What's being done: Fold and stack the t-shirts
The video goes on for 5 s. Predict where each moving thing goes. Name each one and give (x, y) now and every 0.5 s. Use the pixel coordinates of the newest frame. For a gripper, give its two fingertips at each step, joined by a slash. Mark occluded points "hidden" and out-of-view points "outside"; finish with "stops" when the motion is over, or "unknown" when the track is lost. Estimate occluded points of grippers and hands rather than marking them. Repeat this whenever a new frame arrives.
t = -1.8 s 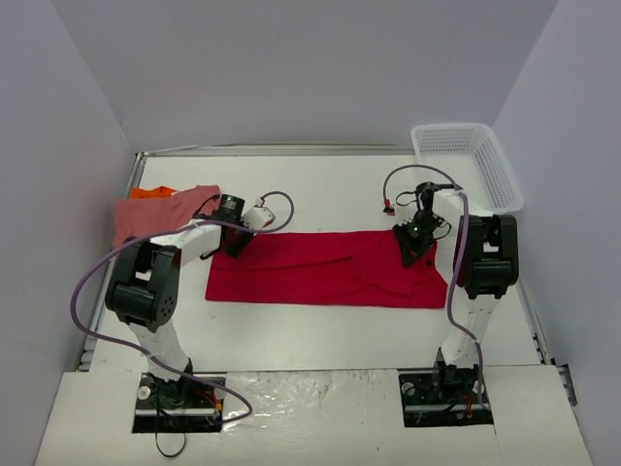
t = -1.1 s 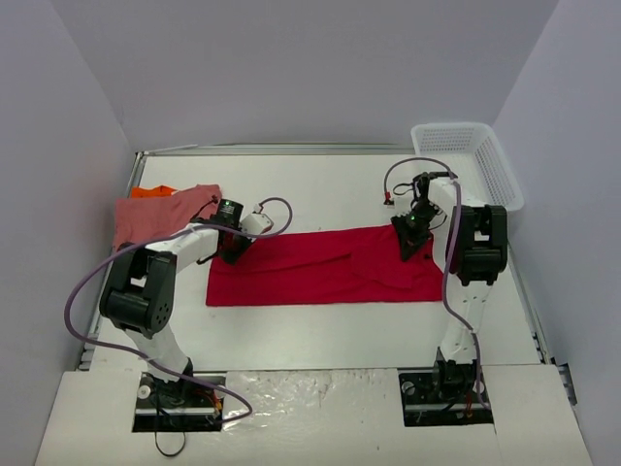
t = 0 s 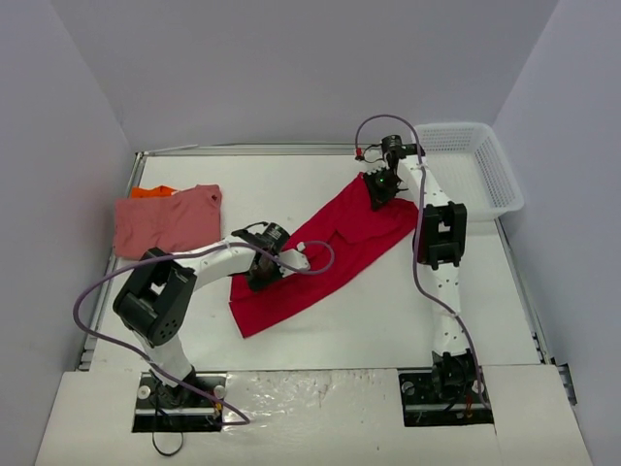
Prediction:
red t-shirt: (321, 256) (322, 256) (319, 260) (318, 265) (316, 267) (316, 267) (316, 267) (315, 265) (313, 262) (315, 252) (316, 245)
left gripper: (252, 288)/(256, 290) (269, 302)/(272, 304) (277, 308)/(281, 309) (283, 301)/(287, 302) (282, 266)/(287, 267) (284, 241)/(289, 242) (291, 232)/(295, 233) (288, 229)/(292, 230) (284, 226)/(287, 227) (271, 225)/(275, 226) (265, 228)/(269, 230)
right gripper: (373, 209)/(376, 210) (355, 200)/(359, 201) (336, 200)/(340, 201) (333, 192)/(338, 193) (348, 170)/(353, 171) (367, 204)/(372, 205) (360, 210)/(364, 211) (355, 211)/(359, 212) (352, 206)/(356, 207) (349, 196)/(352, 197) (346, 190)/(350, 191)

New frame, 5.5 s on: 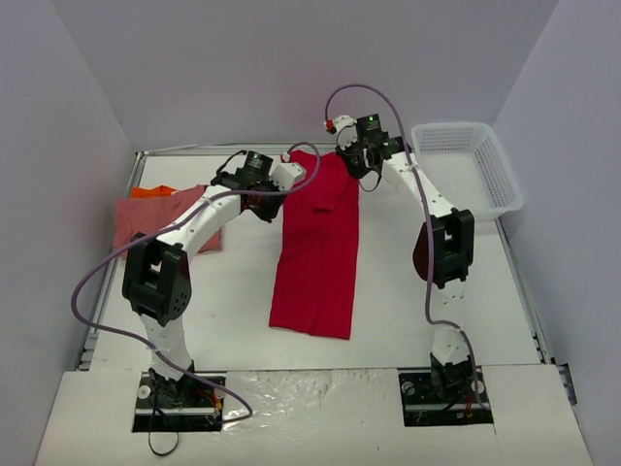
left gripper: (267, 220)/(271, 222) (285, 239)/(289, 240) (287, 240)/(291, 241) (286, 234)/(289, 235) (284, 228)/(288, 228) (283, 224)/(287, 224) (289, 233)/(293, 233) (292, 235)/(296, 235) (292, 235)/(296, 235) (293, 236)/(297, 236) (292, 228)/(296, 228)
right gripper: (352, 177)/(357, 179) (350, 208)/(354, 209) (347, 226)/(351, 227) (347, 223)/(351, 224) (347, 219)/(351, 220) (349, 219)/(353, 220) (352, 226)/(356, 227) (353, 237)/(357, 238) (353, 242)/(356, 243) (349, 245)/(353, 246) (345, 239)/(349, 240)

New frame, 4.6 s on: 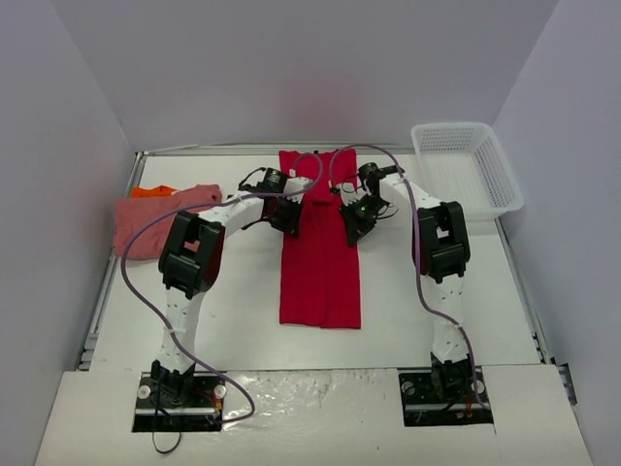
red t-shirt: (320, 240) (315, 234) (319, 222) stops
left gripper: (293, 236)/(297, 236) (291, 226)/(295, 226) (288, 214)/(292, 214) (290, 204)/(293, 204) (284, 207)/(288, 207) (278, 203)/(282, 203) (271, 213)/(275, 214) (265, 242)/(272, 242) (259, 276)/(269, 274) (263, 297)/(279, 295) (270, 315)/(292, 313)
right gripper: (348, 246)/(352, 247) (344, 238)/(348, 239) (346, 222)/(350, 223) (348, 215)/(352, 216) (348, 216)/(351, 217) (341, 220)/(345, 221) (340, 224)/(344, 225) (354, 230)/(364, 227) (371, 236)/(388, 228) (385, 239)/(403, 230) (398, 240)/(415, 232)

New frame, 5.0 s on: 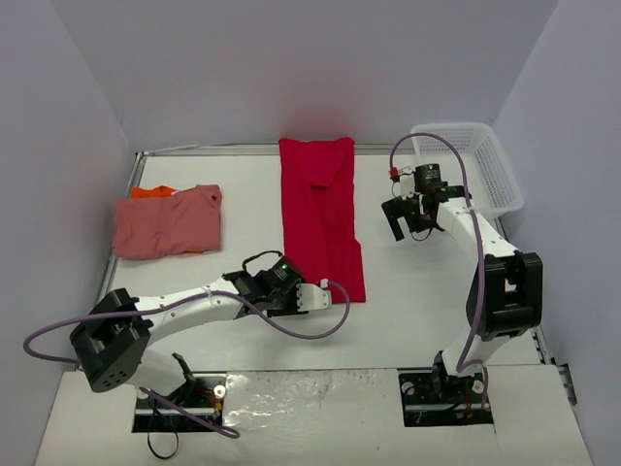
left gripper: (271, 316)/(293, 314) (277, 318)/(301, 316) (284, 317)/(307, 315) (289, 313)/(307, 312) (289, 311)/(307, 310) (290, 309)/(306, 308) (289, 307)/(302, 306) (287, 306)/(298, 304) (286, 305)/(294, 303) (285, 304)/(292, 302) (283, 304)/(289, 302)
right gripper: (399, 240)/(415, 232) (400, 241)/(416, 233) (399, 242)/(415, 234) (398, 244)/(415, 235) (393, 256)/(410, 246) (377, 288)/(390, 276) (365, 301)/(376, 289) (356, 306)/(368, 294) (354, 306)/(363, 296) (355, 302)/(361, 296) (354, 300)/(359, 296)

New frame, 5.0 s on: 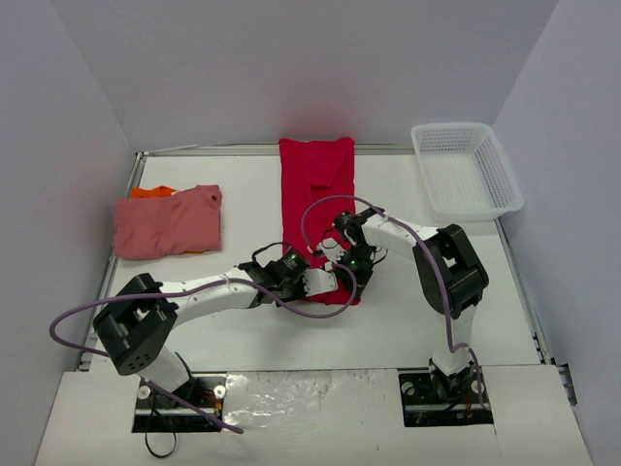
red t-shirt: (321, 221) (320, 221) (320, 219) (320, 212) (320, 205) (320, 200) (319, 197) (320, 194) stops
left gripper: (283, 304)/(289, 302) (285, 299)/(290, 297) (291, 290)/(296, 289) (293, 275)/(298, 273) (295, 259)/(299, 257) (295, 242)/(300, 240) (296, 226)/(301, 224) (298, 213)/(303, 211) (298, 205)/(302, 203) stops
right gripper: (354, 300)/(359, 296) (353, 299)/(358, 296) (351, 288)/(356, 285) (350, 270)/(355, 268) (349, 252)/(354, 250) (349, 234)/(354, 232) (350, 218)/(355, 216) (355, 206)/(360, 204) (353, 199)/(358, 197) (350, 197)/(355, 196) (348, 196)/(353, 195)

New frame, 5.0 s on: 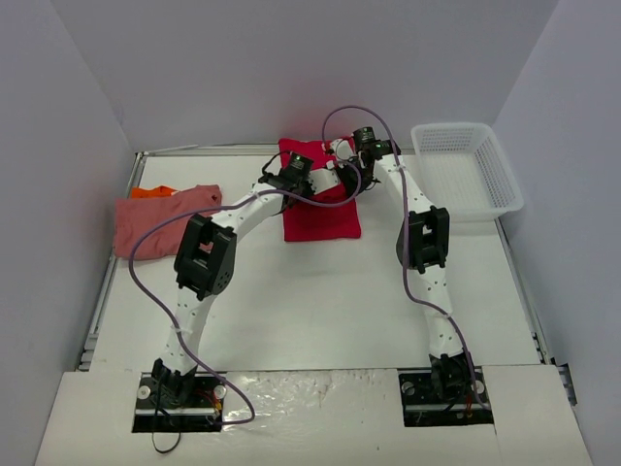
left gripper: (294, 204)/(299, 202) (290, 206)/(298, 201) (281, 213)/(293, 204) (272, 222)/(287, 211) (271, 224)/(285, 213) (271, 226)/(285, 213) (271, 228)/(285, 216) (273, 223)/(284, 214) (275, 213)/(282, 211) (289, 227)/(293, 226) (290, 229)/(295, 229)
right gripper: (348, 196)/(353, 195) (346, 194)/(353, 193) (351, 186)/(358, 185) (355, 189)/(362, 188) (352, 195)/(359, 194) (348, 195)/(354, 194) (344, 198)/(350, 197) (346, 192)/(352, 191) (350, 179)/(356, 180) (348, 193)/(352, 193) (346, 221)/(350, 222)

